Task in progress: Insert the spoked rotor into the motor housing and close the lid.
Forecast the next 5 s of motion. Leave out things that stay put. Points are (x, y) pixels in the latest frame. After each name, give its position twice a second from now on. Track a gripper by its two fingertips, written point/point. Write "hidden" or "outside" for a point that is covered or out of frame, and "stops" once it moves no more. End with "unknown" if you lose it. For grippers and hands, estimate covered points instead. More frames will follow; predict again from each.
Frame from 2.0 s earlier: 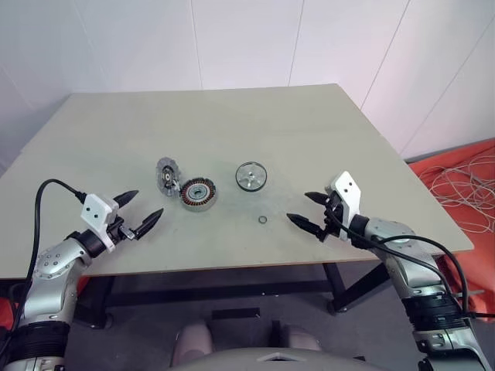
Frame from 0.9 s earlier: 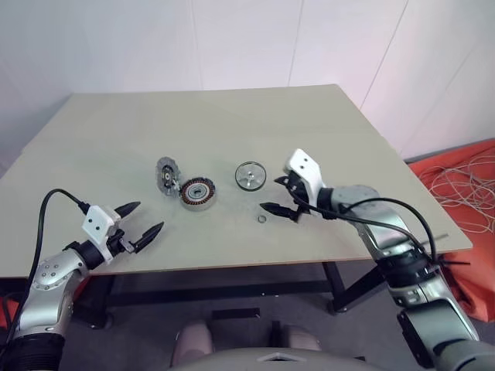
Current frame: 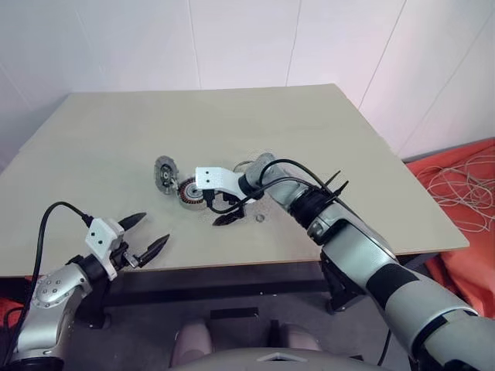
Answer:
round motor housing with copper coils: (195, 193) (189, 194) (189, 194) (195, 195) (196, 192) (196, 193) (198, 194) (200, 195) (201, 196) (204, 198) (208, 197)
grey round lid with circuit board: (166, 175) (159, 176) (160, 176) (176, 167) (172, 168) (172, 167) (172, 167) (172, 166) (176, 165) (191, 161) (199, 162)
left gripper: (146, 213)/(169, 234) (145, 214)/(170, 234) (145, 216)/(170, 236) (145, 212)/(170, 230) (147, 206)/(172, 226) (148, 208)/(172, 227) (147, 209)/(172, 227) (147, 208)/(172, 226) (146, 209)/(172, 227) (147, 207)/(173, 226) (151, 203)/(177, 222)
right gripper: (213, 225)/(211, 193) (202, 217)/(200, 185) (199, 226)/(193, 191) (192, 208)/(190, 193) (196, 197)/(195, 191) (197, 199)/(196, 192) (203, 207)/(199, 192) (210, 216)/(201, 192) (208, 216)/(202, 193) (203, 206)/(201, 197) (208, 204)/(206, 197)

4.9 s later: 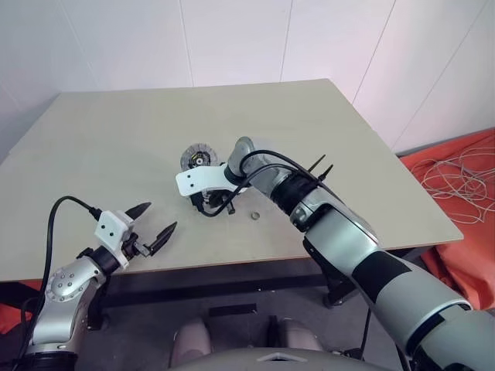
round motor housing with copper coils: (207, 196) (209, 200) (210, 203) (220, 204) stops
grey round lid with circuit board: (199, 161) (202, 165) (204, 169) (214, 169) stops
small metal ring: (254, 216) (254, 216) (254, 216) (262, 216) hidden (261, 216) (261, 216) (244, 198) (232, 197) (223, 200) (219, 201)
right gripper: (208, 203)/(206, 196) (208, 208)/(206, 200) (208, 213)/(207, 202) (222, 218)/(224, 190) (245, 216)/(258, 194) (251, 222)/(265, 203) (258, 219)/(261, 211) (242, 201)/(243, 196) (230, 199)/(231, 194) (220, 201)/(222, 197) (216, 202)/(218, 199)

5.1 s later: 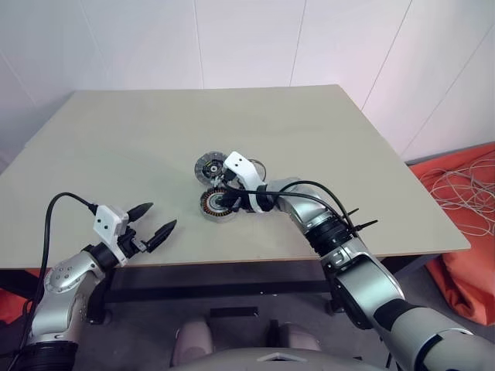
right gripper: (216, 202)/(218, 199) (216, 203)/(217, 199) (216, 203)/(217, 199) (215, 203)/(217, 199) (210, 206)/(219, 192) (203, 202)/(218, 181) (205, 200)/(217, 184) (211, 200)/(218, 191) (217, 200)/(219, 197) (217, 198)/(219, 195) (215, 190)/(217, 187)

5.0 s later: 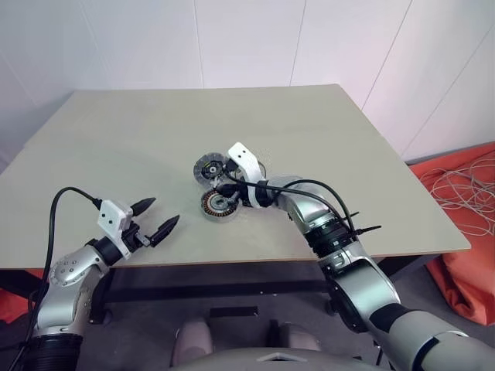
spoked metal rotor: (250, 174) (250, 174) (250, 174) (250, 174) (249, 174) (250, 173) (260, 174) (247, 173) (227, 184) (214, 195) (212, 194)
right gripper: (215, 190)/(217, 187) (230, 185)/(232, 182) (246, 179)/(247, 176) (271, 172)/(269, 167) (267, 179)/(256, 168) (256, 178)/(254, 174) (268, 182)/(266, 178) (257, 183)/(255, 179) (237, 192)/(235, 188) (225, 201)/(224, 198) (222, 200)/(221, 196)

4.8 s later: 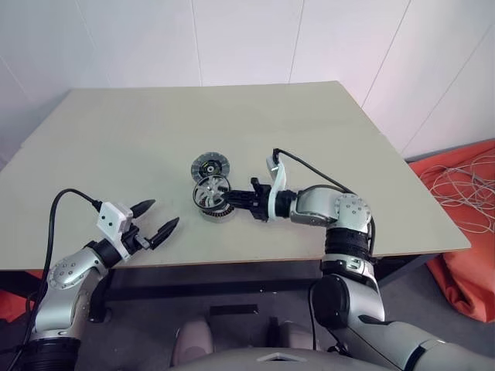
spoked metal rotor: (212, 193) (211, 195) (212, 196) (213, 195) (216, 198) stops
left gripper: (155, 200)/(179, 217) (155, 199)/(179, 216) (155, 198)/(179, 215) (155, 196)/(179, 214) (155, 196)/(179, 213) (155, 196)/(179, 213) (159, 195)/(183, 212) (161, 192)/(184, 210) (162, 192)/(185, 209) (166, 189)/(189, 207) (165, 194)/(189, 211)
right gripper: (223, 199)/(221, 195) (222, 201)/(220, 198) (222, 202)/(220, 198) (223, 200)/(221, 196) (227, 203)/(220, 192) (237, 189)/(225, 172) (232, 184)/(231, 181) (214, 183)/(215, 180) (217, 202)/(219, 199) (244, 199)/(241, 183) (249, 209)/(232, 186)

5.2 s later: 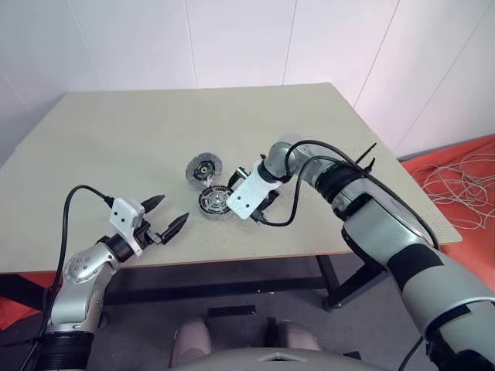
round motor housing with copper coils: (217, 202) (217, 202) (216, 201) (212, 204) (210, 209) (211, 209) (211, 209) (211, 209) (210, 207) (214, 199) (221, 197)
grey round lid with circuit board: (203, 170) (203, 170) (207, 167) (216, 169) (222, 176) (223, 178) (223, 177) (223, 176) (225, 173) hidden hidden
left gripper: (165, 196)/(189, 213) (165, 195)/(189, 212) (166, 193)/(190, 210) (169, 188)/(194, 205) (172, 187)/(196, 204) (168, 190)/(193, 207) (163, 192)/(187, 209) (162, 192)/(186, 209) (162, 192)/(186, 209) (163, 192)/(188, 208) (166, 191)/(189, 208)
right gripper: (251, 213)/(228, 188) (242, 208)/(229, 194) (233, 202)/(228, 197) (227, 201)/(223, 196) (229, 206)/(223, 197) (232, 223)/(219, 198) (228, 232)/(215, 200) (223, 224)/(213, 200) (214, 213)/(210, 202) (210, 206)/(208, 200) (217, 204)/(215, 199)

